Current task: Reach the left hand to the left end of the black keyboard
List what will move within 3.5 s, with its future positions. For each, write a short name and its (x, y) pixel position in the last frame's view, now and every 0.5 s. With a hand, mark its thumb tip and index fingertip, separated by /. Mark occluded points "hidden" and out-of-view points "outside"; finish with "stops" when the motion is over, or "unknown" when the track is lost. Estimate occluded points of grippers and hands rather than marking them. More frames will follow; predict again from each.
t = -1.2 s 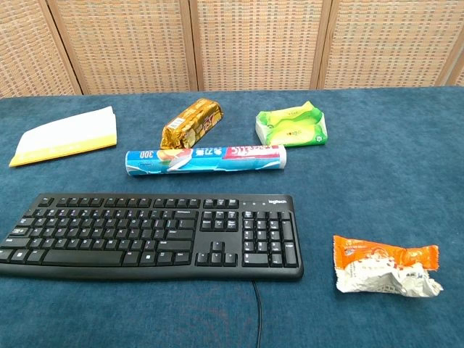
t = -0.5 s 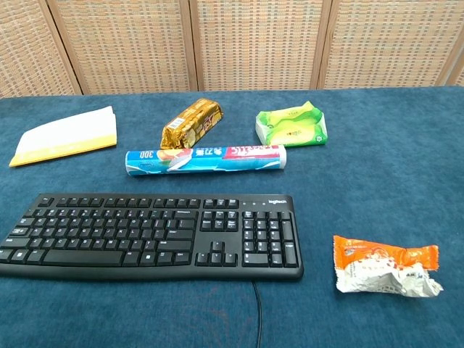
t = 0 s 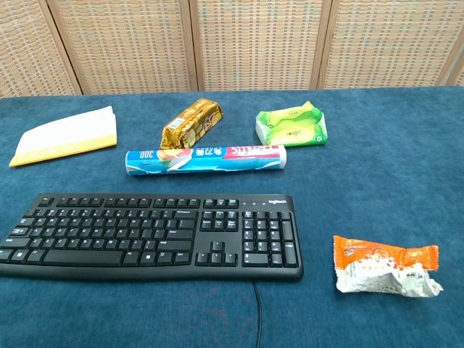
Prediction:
left robot hand: outside outside outside (0, 220)/(24, 195) (0, 231)/(43, 211) (1, 232)/(46, 212) (3, 233)/(50, 213) (6, 231)/(52, 210)

